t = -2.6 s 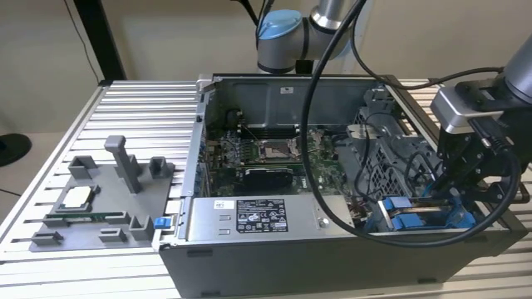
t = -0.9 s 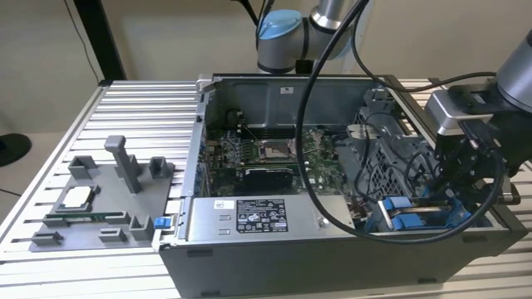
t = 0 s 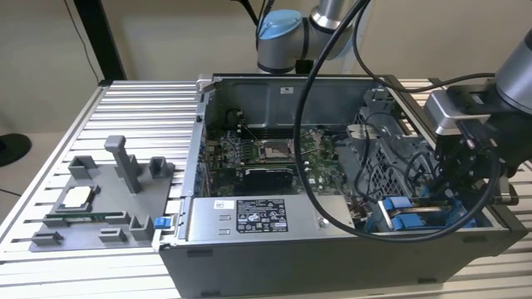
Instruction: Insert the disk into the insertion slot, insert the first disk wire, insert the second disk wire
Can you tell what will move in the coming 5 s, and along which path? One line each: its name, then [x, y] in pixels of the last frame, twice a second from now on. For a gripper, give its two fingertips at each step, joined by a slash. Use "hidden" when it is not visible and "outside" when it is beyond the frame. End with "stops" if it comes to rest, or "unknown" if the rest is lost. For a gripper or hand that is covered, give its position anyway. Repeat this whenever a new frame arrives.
gripper: [437, 193]/[437, 193] [436, 193]/[436, 193] [436, 193]/[436, 193] [436, 194]/[436, 194] [434, 195]/[434, 195] [434, 196]/[434, 196] [433, 197]/[433, 197] [426, 169]/[450, 220] [427, 167]/[451, 219] [430, 163]/[455, 215] [434, 157]/[460, 210]

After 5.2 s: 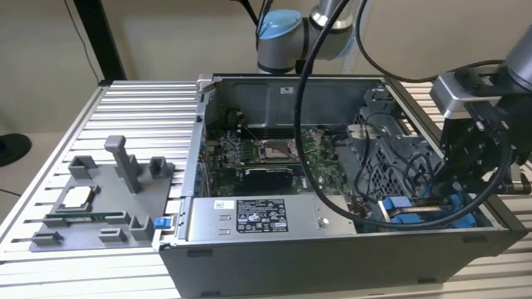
gripper: [436, 155]/[463, 208] [440, 150]/[468, 203] [440, 149]/[468, 202] [440, 149]/[468, 202] [440, 149]/[468, 202] [440, 149]/[468, 202] [440, 149]/[469, 202] [446, 149]/[476, 202] [449, 146]/[478, 199] [451, 143]/[481, 196] [454, 140]/[485, 193]

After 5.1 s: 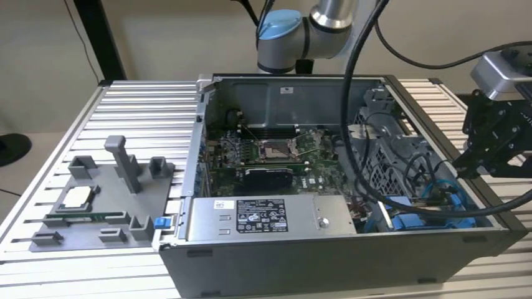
gripper: [455, 140]/[485, 192] [454, 140]/[488, 192] [456, 140]/[492, 192] [457, 140]/[494, 192] [456, 139]/[492, 192] [455, 139]/[491, 191] [465, 168]/[465, 168] [465, 168]/[465, 168] [455, 139]/[491, 191] [456, 138]/[493, 191] [458, 140]/[495, 194]

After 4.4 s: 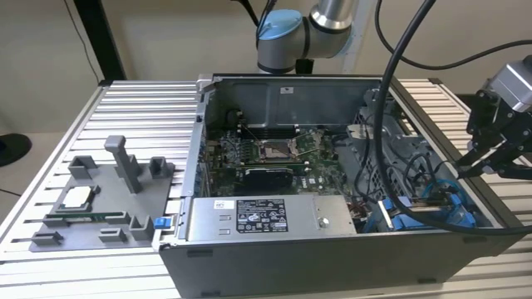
gripper: [456, 138]/[492, 191] [458, 140]/[495, 193] [457, 141]/[494, 195] [456, 142]/[492, 195] [456, 140]/[491, 194] [458, 141]/[492, 196] [458, 142]/[492, 197] [457, 141]/[489, 196] [460, 153]/[479, 185] [464, 170]/[464, 170] [464, 169]/[464, 169]

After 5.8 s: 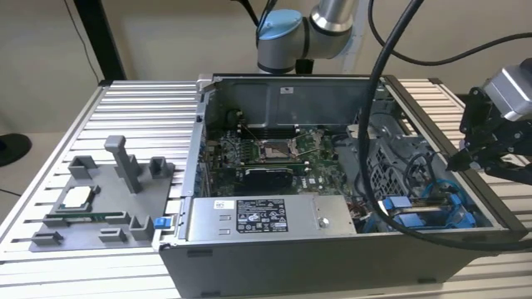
black disk power cable: [427, 164] [425, 162] [423, 161] [420, 162] [415, 166] [413, 170] [413, 171] [414, 172] [413, 174] stops
gripper: [456, 164]/[456, 164] [450, 162]/[450, 162] [446, 158]/[446, 158] [435, 159]/[435, 159] [426, 165]/[426, 165] [422, 172]/[422, 172] [422, 178]/[422, 178] [428, 182]/[428, 182] [426, 185]/[426, 185] [427, 187]/[427, 187] [429, 189]/[429, 189]

